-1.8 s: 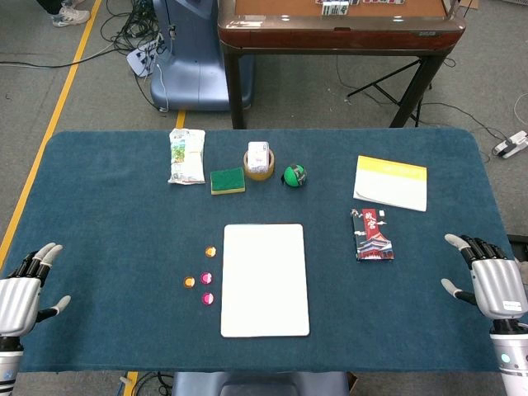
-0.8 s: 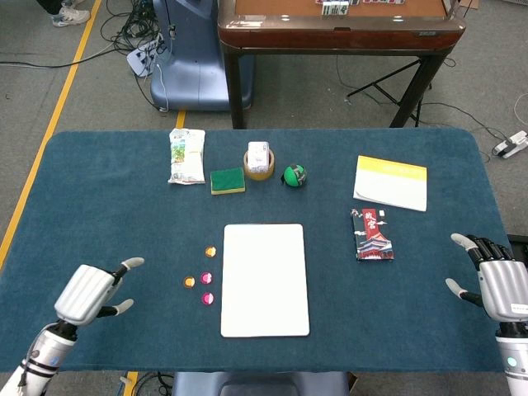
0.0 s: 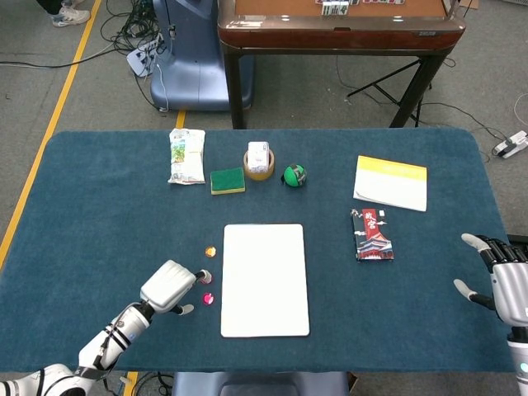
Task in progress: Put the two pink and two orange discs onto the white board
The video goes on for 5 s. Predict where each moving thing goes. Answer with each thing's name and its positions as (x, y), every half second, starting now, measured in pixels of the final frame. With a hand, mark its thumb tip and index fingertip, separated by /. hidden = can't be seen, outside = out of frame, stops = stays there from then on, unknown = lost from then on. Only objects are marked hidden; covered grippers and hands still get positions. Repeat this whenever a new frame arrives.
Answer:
pink disc: (208, 299) (208, 299) (208, 299) (208, 299) (208, 299) (208, 298) (209, 298) (212, 297) (227, 293) (241, 297) (249, 300)
left robot hand: (192, 307)/(209, 280) (200, 311)/(211, 290) (202, 311)/(212, 290) (204, 309)/(213, 290) (205, 307)/(214, 289) (205, 305)/(213, 290) (206, 304)/(212, 290) (209, 303)/(215, 289) (223, 300)/(230, 286) (234, 303)/(246, 285) (234, 300)/(248, 280)
right robot hand: (455, 280)/(463, 236) (456, 281)/(464, 236) (456, 281)/(462, 236) (456, 281)/(463, 236) (456, 281)/(464, 236) (456, 281)/(463, 236) (456, 281)/(463, 236) (457, 282)/(464, 236) (459, 285)/(467, 239) (465, 287)/(476, 241) (468, 289)/(480, 242)

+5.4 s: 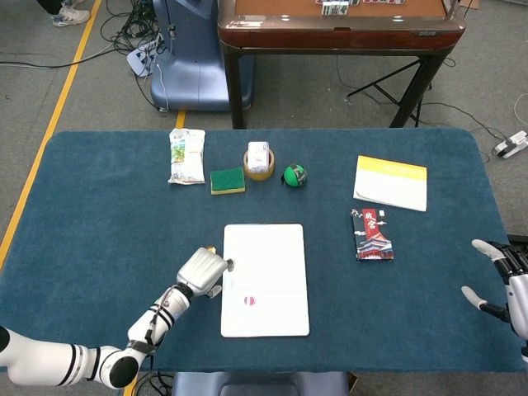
pink disc: hidden hidden (206, 278) (206, 278) (206, 278) (204, 278) (202, 277) (209, 277) (227, 279) (238, 282) (240, 284)
left robot hand: (220, 288)/(230, 270) (212, 285)/(220, 270) (209, 285)/(216, 271) (208, 286)/(213, 272) (206, 286)/(211, 273) (204, 285)/(208, 272) (203, 284)/(206, 271) (209, 285)/(213, 272) (225, 287)/(231, 273) (235, 289)/(244, 273) (227, 290)/(237, 272)

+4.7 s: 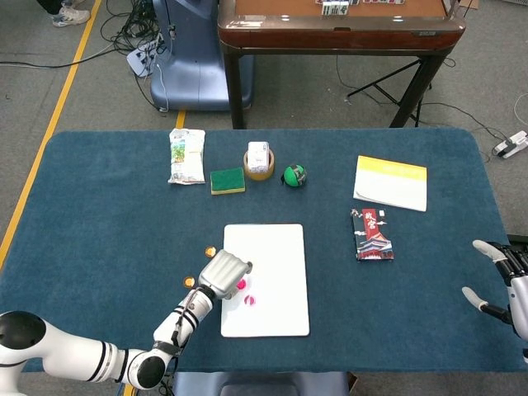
orange disc: (189, 282) hidden hidden (189, 282) (189, 282) (189, 282) (191, 284) (207, 274) (236, 259) (262, 251) (274, 257)
left robot hand: (237, 290)/(248, 272) (220, 290)/(230, 271) (198, 287)/(205, 271) (193, 289)/(200, 272) (188, 289)/(194, 274) (186, 290)/(191, 276) (188, 291)/(193, 277) (204, 281)/(209, 267) (233, 266)/(239, 252) (260, 257)/(266, 244) (267, 260)/(282, 233)
right robot hand: (464, 289)/(474, 243) (462, 288)/(472, 243) (457, 287)/(465, 241) (456, 287)/(464, 241) (455, 287)/(462, 241) (455, 287)/(461, 241) (455, 287)/(463, 241) (457, 287)/(464, 241) (464, 290)/(474, 243) (483, 290)/(502, 243) (488, 291)/(510, 245)

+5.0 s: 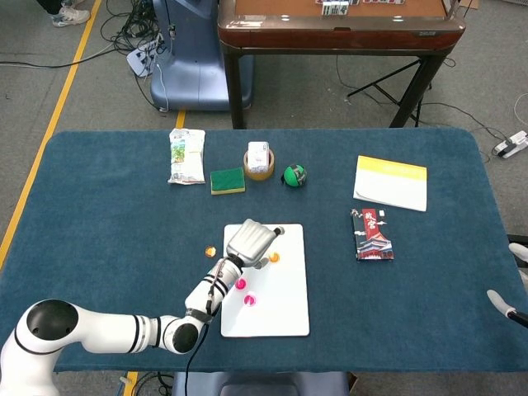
orange disc: (210, 252) hidden (210, 252) (210, 252) (210, 252) (210, 252) (212, 252) (228, 248) (248, 244) (259, 243) (263, 240)
left robot hand: (267, 260)/(282, 233) (234, 257)/(242, 236) (213, 256)/(217, 239) (210, 259)/(213, 242) (211, 260)/(214, 244) (211, 260)/(213, 245) (212, 260)/(215, 246) (228, 255)/(231, 241) (248, 252)/(252, 237) (259, 251)/(262, 236) (260, 250)/(267, 232)
right robot hand: (488, 291)/(510, 245) (480, 289)/(497, 243) (473, 287)/(488, 241) (471, 287)/(485, 241) (471, 287)/(485, 241) (471, 286)/(486, 240) (471, 287)/(486, 241) (472, 288)/(487, 241) (477, 288)/(494, 242) (486, 289)/(506, 243) (489, 289)/(510, 243)

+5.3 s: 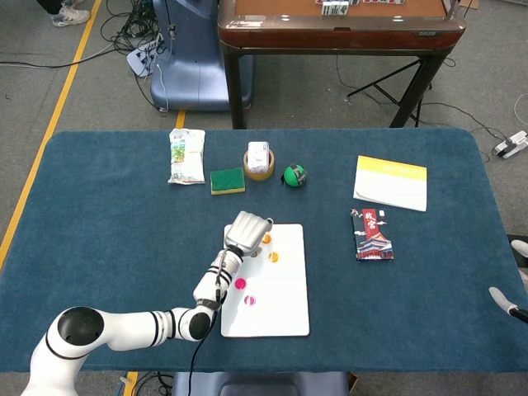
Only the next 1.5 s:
left robot hand: (261, 250)/(269, 229) (250, 249)/(259, 226) (211, 250)/(219, 225) (159, 253)/(165, 225)
right robot hand: (490, 289)/(512, 243) (485, 289)/(505, 243) (472, 286)/(486, 240) (459, 283)/(468, 237)

